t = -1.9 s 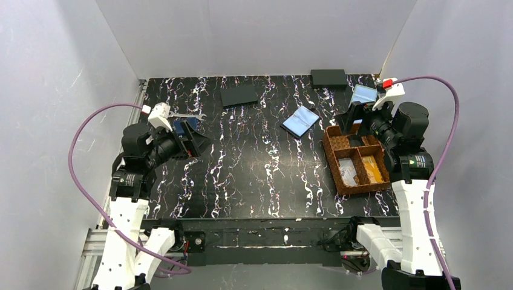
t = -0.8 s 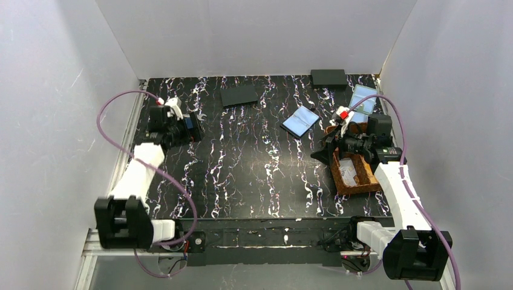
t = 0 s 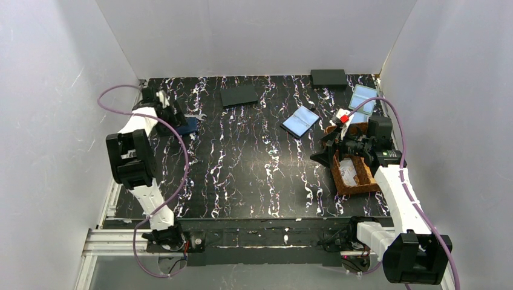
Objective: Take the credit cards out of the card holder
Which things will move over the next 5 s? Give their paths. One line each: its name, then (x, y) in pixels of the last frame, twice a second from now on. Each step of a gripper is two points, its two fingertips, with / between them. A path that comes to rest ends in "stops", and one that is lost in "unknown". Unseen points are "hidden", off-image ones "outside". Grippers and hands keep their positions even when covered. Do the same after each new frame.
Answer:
dark blue card holder: (186, 126) (186, 126) (187, 126) (192, 127) (222, 149) (255, 173) (268, 183) stops
left gripper: (187, 122)/(178, 130) (178, 122)/(173, 127) (181, 125)/(176, 130) (183, 130)/(179, 134) (212, 147)/(208, 150) (246, 165)/(242, 168) (259, 170)/(252, 170) (253, 168)/(239, 173) (245, 176)/(228, 184) (243, 181)/(227, 188) (245, 184)/(230, 190)
right gripper: (321, 142)/(310, 157) (321, 142)/(310, 157) (321, 142)/(310, 157) (321, 142)/(310, 157) (320, 142)/(310, 158) (320, 143)/(310, 160) (316, 146)/(309, 165) (297, 166)/(296, 185) (275, 183)/(279, 195) (266, 186)/(273, 194) (265, 185)/(272, 192)

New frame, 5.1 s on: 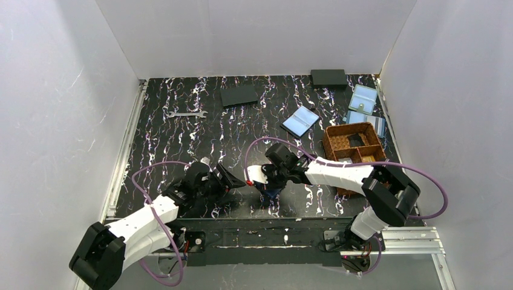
left gripper: (245, 184)/(230, 190) (249, 185)/(242, 194) (257, 179)/(255, 190) (260, 176)/(258, 187) (263, 176)/(259, 186) (262, 179)/(252, 187) (264, 175)/(252, 188) (268, 177)/(259, 188) (264, 178)/(255, 186) (260, 169)/(246, 177) (266, 162)/(251, 171)
right gripper: (265, 185)/(272, 192) (266, 184)/(271, 190) (273, 176)/(277, 182) (276, 173)/(281, 177) (278, 169)/(283, 173) (277, 168)/(282, 172) (277, 170)/(281, 174) (277, 170)/(281, 174) (279, 167)/(284, 173) (281, 164)/(289, 179) (286, 160)/(295, 179)

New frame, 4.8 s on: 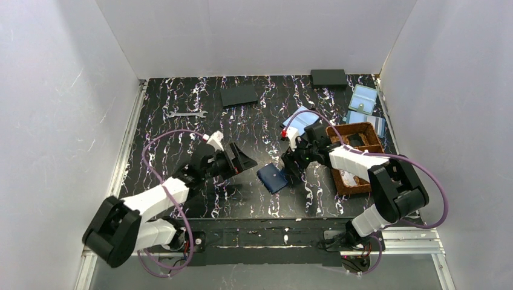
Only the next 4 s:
dark blue card holder: (273, 178) (273, 179) (274, 180) (275, 181) (273, 180) (265, 179) (252, 179) (241, 180) (248, 183)
left gripper: (257, 163)/(240, 172) (278, 161)/(266, 170) (300, 158)/(292, 168) (320, 155)/(316, 165) (324, 155)/(321, 164) (319, 157)/(315, 166) (288, 168)/(282, 177) (245, 184)/(239, 191) (251, 184)/(244, 191)
right gripper: (283, 163)/(292, 183) (291, 156)/(299, 173) (298, 149)/(306, 163) (306, 142)/(313, 155) (307, 141)/(314, 154) (307, 140)/(314, 155) (297, 148)/(300, 164) (279, 161)/(277, 179) (261, 175)/(265, 191)

